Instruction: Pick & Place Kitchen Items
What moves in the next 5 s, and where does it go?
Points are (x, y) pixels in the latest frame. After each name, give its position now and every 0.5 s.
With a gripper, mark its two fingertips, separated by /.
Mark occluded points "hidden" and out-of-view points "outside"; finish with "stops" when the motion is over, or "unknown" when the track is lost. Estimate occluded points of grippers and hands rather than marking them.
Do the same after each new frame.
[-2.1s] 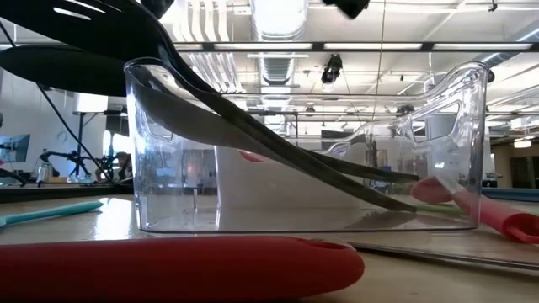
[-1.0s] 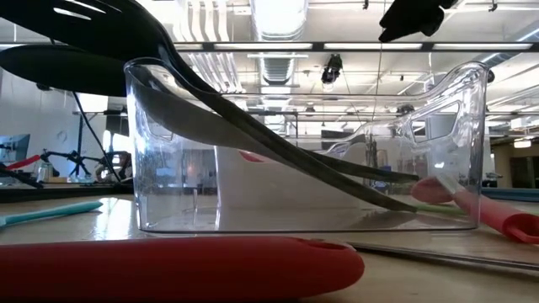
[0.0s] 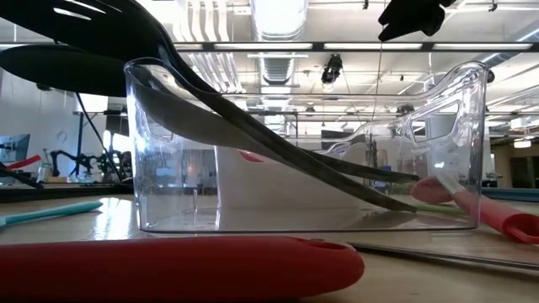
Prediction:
clear plastic bin: (307, 156) (316, 156) (336, 156) stops
black slotted spoon: (184, 76) (200, 89) (227, 111) (221, 103) (215, 97) stops
black serving spoon: (198, 112) (219, 118) (254, 130) stops
grey utensil: (257, 145) (267, 147) (287, 150) stops
red spoon with steel neck: (477, 206) (480, 205) (488, 204) stops
robot's left gripper: outside outside outside outside outside outside (21, 34)/outside outside outside outside outside

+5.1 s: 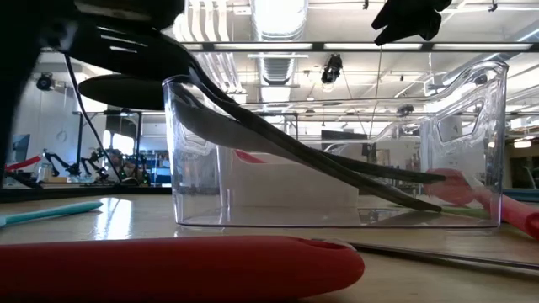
black slotted spoon: (213, 95) (230, 107) (245, 97) (247, 93) (249, 120) (248, 125) (245, 123) (242, 121) (240, 118) stops
robot's right gripper: (373, 30)/(375, 44) (373, 30)/(375, 44) (373, 30)/(375, 44) (373, 30)/(375, 44) (373, 30)/(375, 44) (373, 30)/(375, 44) (374, 31)/(376, 45) (376, 56)/(377, 67) (343, 7)/(346, 19) outside/(308, 6) outside/(276, 9)

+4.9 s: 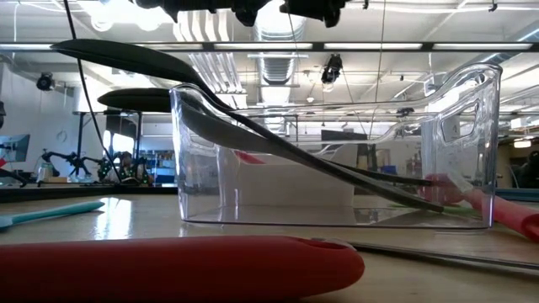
robot's left gripper: outside outside (269, 21)/(271, 7) (215, 3)/outside (212, 4)/outside stops
robot's right gripper: outside/(279, 9) (277, 5)/(277, 6) (290, 15)/(290, 16) (299, 91)/(299, 91) (279, 126)/(279, 126) (280, 155)/(281, 155) (284, 170)/(285, 171) (289, 185)/(290, 185) (290, 191)/(290, 191) (282, 178)/(286, 179) (278, 118)/(282, 123)

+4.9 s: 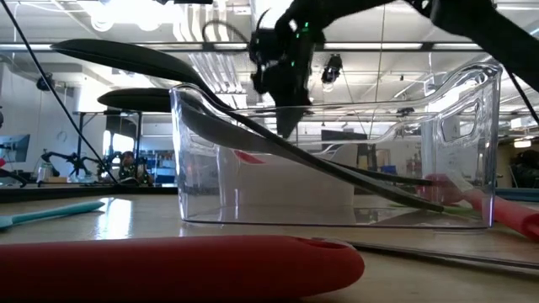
robot's left gripper: (212, 0)/outside (212, 0)/outside (210, 5)/outside (204, 25)/(204, 13) (173, 61)/(176, 47) (161, 91)/(164, 81) (155, 104)/(160, 96) (157, 104)/(165, 98) (164, 107)/(172, 100) stops
robot's right gripper: (280, 134)/(285, 138) (291, 39)/(291, 46) outside (399, 4)/(398, 7) (409, 34)/(408, 37) (446, 90)/(446, 92) (475, 121)/(475, 123) (491, 139)/(491, 142) (479, 158)/(485, 177) (475, 172)/(487, 196) (452, 161)/(469, 189)

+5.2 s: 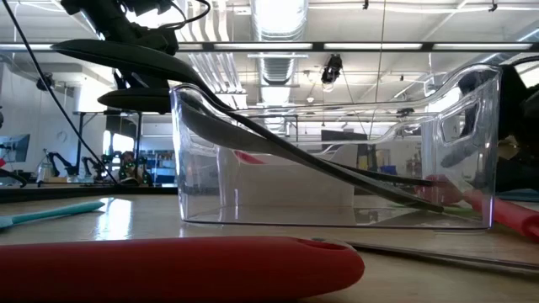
black slotted spoon: (239, 118) (239, 118) (239, 118) (239, 118) (239, 118) (239, 118) (239, 118) (239, 118) (237, 116) (227, 109) (227, 109)
red spoon with steel neck: (488, 206) (487, 206) (488, 180) (467, 61) (443, 9) (366, 10) (312, 26) (296, 64) (281, 100) (276, 130) (274, 131)
robot's left gripper: (164, 109)/(171, 102) (164, 108)/(171, 103) (164, 108)/(171, 103) (165, 108)/(171, 103) (170, 105)/(175, 100) (182, 74)/(184, 68) (177, 59)/(181, 54) stops
robot's right gripper: (444, 168)/(464, 194) (435, 186)/(451, 202) (431, 176)/(434, 179) (405, 47)/(405, 51) outside outside outside (235, 18)/(232, 24) (235, 76)/(232, 82) (239, 82)/(230, 104) outside/(231, 30)

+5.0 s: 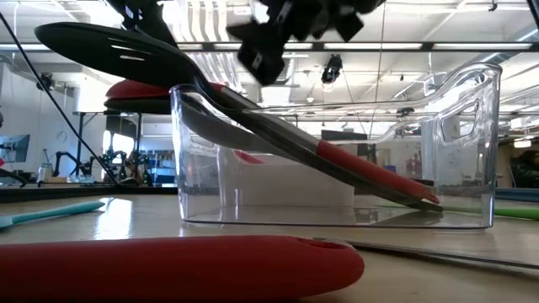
clear plastic bin: (339, 158) (339, 158) (339, 158) (321, 158) (300, 158) (293, 158) stops
black slotted spoon: (227, 109) (227, 109) (227, 109) (210, 107) (189, 105) (181, 103) (177, 103) stops
black serving spoon: (264, 139) (264, 139) (264, 139) (248, 138) (229, 137) (223, 137) stops
grey utensil: (291, 154) (291, 154) (291, 154) (275, 154) (257, 153) (250, 153) stops
red spoon with steel neck: (274, 131) (274, 131) (274, 131) (258, 130) (240, 129) (233, 129) stops
green utensil: (473, 211) (473, 211) (473, 211) (473, 211) (473, 211) (473, 211) (473, 211) (473, 211) (474, 211) (478, 208) (483, 205)
robot's right gripper: outside/(231, 30) (354, 47)/(348, 65) (471, 111)/(467, 118) (426, 141)/(426, 141) (403, 162)/(403, 162) (422, 174)/(422, 174) (432, 191)/(426, 194) (429, 218)/(425, 223) (426, 227)/(425, 223) (448, 222)/(447, 216) (462, 193)/(456, 190)

